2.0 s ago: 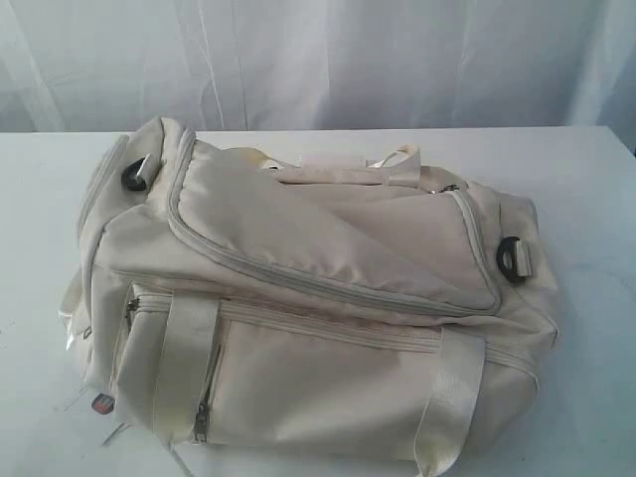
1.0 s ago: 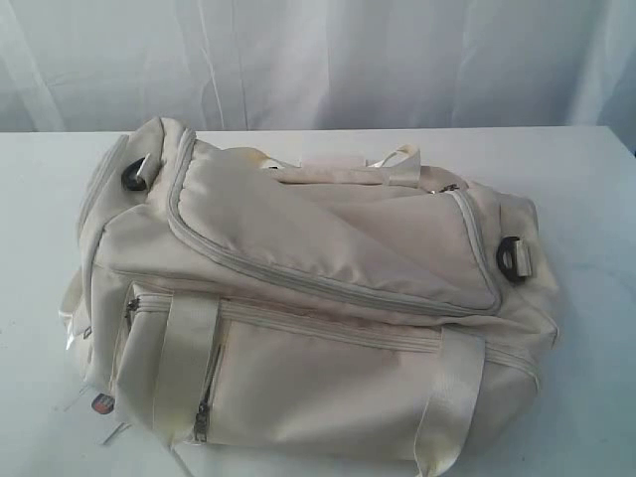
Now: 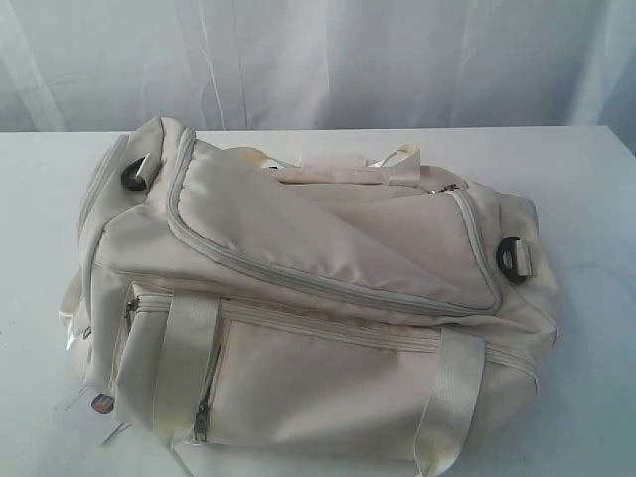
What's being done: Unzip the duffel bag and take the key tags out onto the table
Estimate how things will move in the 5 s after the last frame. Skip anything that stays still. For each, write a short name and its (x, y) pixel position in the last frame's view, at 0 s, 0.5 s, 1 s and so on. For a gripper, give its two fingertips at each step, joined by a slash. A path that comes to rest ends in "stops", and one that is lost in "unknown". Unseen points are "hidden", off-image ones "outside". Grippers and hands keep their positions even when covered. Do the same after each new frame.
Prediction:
robot's left gripper: outside outside outside outside outside (95, 212)/(99, 214) (209, 150)/(212, 153) (312, 159)/(314, 159) (296, 191)/(299, 192) stops
robot's right gripper: outside outside outside outside outside (568, 101)/(568, 101) (480, 131)/(480, 131) (476, 131)/(477, 131) (417, 177)/(453, 172) (414, 201)/(447, 198) (426, 181)/(434, 181)

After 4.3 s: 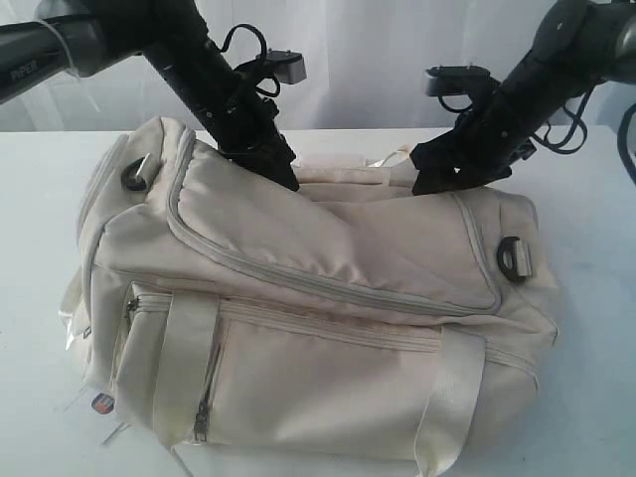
robot's left gripper: (294, 192)/(296, 193) (294, 192)/(296, 193) (294, 192)/(296, 193) (303, 190)/(305, 190) (305, 189)/(307, 190) (311, 187)/(314, 187) (314, 186)/(316, 187) (317, 186)/(319, 186) (317, 186)/(319, 186) (331, 134)/(333, 134) (387, 204)/(389, 205)
robot's right gripper: (413, 198)/(449, 195) (424, 199)/(432, 198) (432, 145)/(440, 145) (436, 155)/(445, 154) (449, 158)/(457, 157) (459, 211)/(468, 210) (479, 243)/(486, 242) (497, 295)/(499, 295) (498, 324)/(500, 324) (469, 310)/(484, 307) (519, 194)/(559, 185)

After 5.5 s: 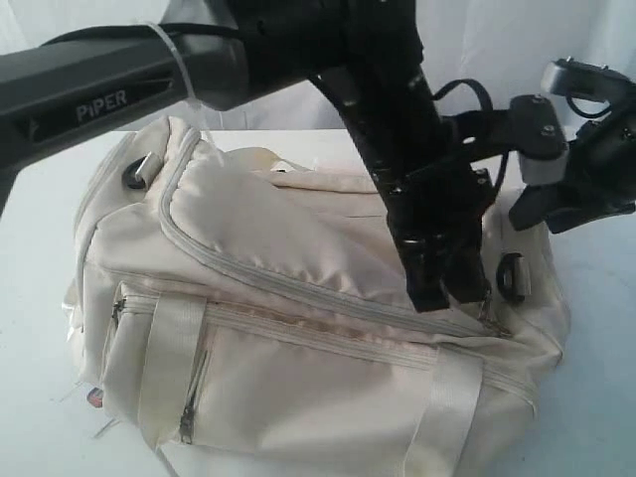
robot's left gripper: (476, 289)/(477, 293) (497, 285)/(498, 336) (496, 283)/(498, 340) (512, 272)/(515, 325) (503, 285)/(493, 331) (492, 300)/(488, 310) (487, 289)/(483, 297) (502, 271)/(499, 279) (522, 277)/(518, 286) (503, 297)/(499, 305) (526, 283)/(523, 292)
robot's right gripper: (511, 222)/(547, 225) (488, 204)/(536, 209) (469, 238)/(503, 246) (474, 219)/(477, 220) (474, 216)/(476, 217) stops

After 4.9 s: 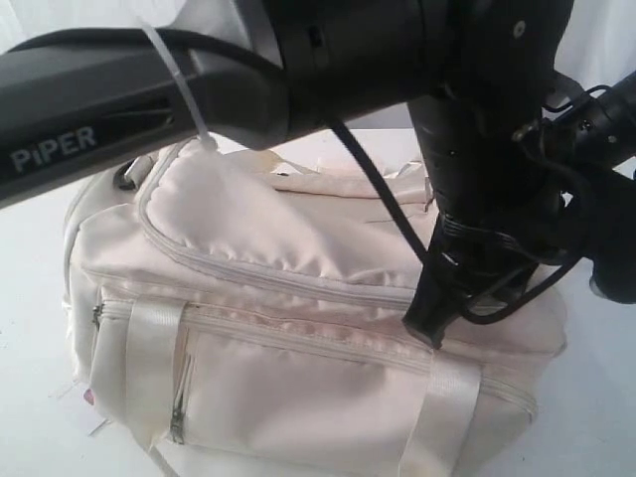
robot's left gripper: (524, 285)/(520, 294) (557, 286)/(538, 346) (582, 239)/(572, 304) (536, 247)/(533, 304) (529, 271)/(529, 288) (555, 284)/(554, 291) (527, 278)/(527, 286) (536, 339)/(536, 348) (534, 346)/(534, 355) (463, 369)/(464, 377) (460, 377)/(461, 385)

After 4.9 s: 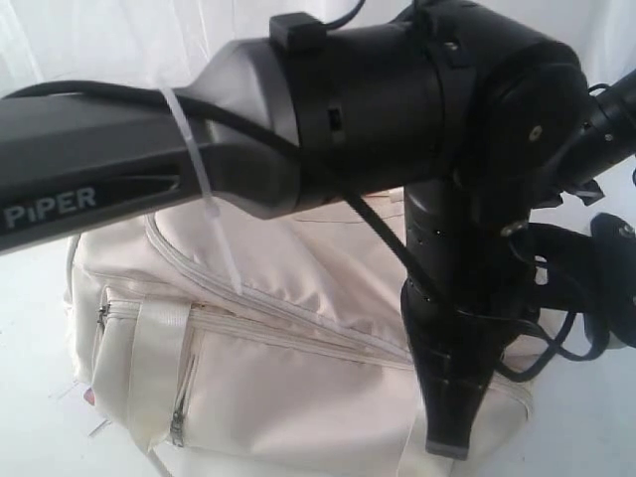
robot's left gripper: (464, 369)/(465, 377) (432, 392)/(434, 400) (470, 374)/(472, 381) (474, 383)/(476, 391) (484, 388)/(486, 396) (487, 389)/(488, 397) (488, 390)/(489, 398) (492, 392)/(493, 400) (482, 392)/(483, 400) (439, 390)/(440, 398) (397, 371)/(398, 378)
robot's right gripper: (471, 213)/(473, 214) (471, 216)/(473, 217) (470, 213)/(473, 214) (470, 196)/(502, 212) (517, 151)/(562, 178) (481, 242)/(530, 272) (450, 271)/(499, 300) (446, 306)/(463, 315) (465, 283)/(468, 285) (471, 282)/(474, 283) (472, 281)/(475, 282)

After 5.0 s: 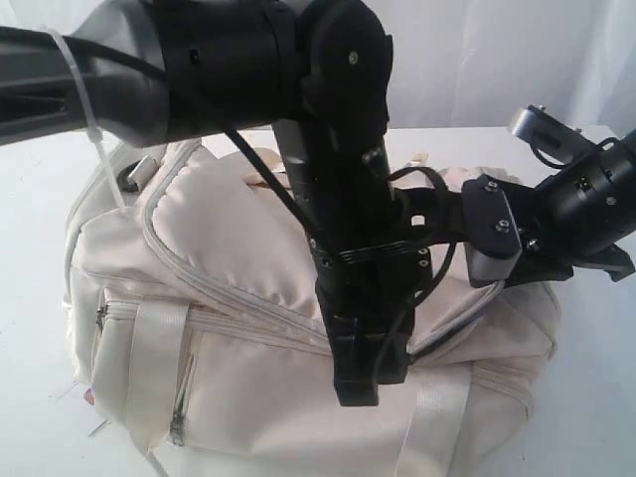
robot's left gripper: (397, 371)/(398, 378) (356, 371)/(357, 377) (357, 357)/(358, 363) (427, 346)/(427, 354) (414, 367)/(414, 374) (353, 359)/(353, 366) (374, 367)/(375, 392) (382, 333)/(405, 399) (416, 413)/(421, 418) (379, 410)/(384, 412) (369, 349)/(441, 385)

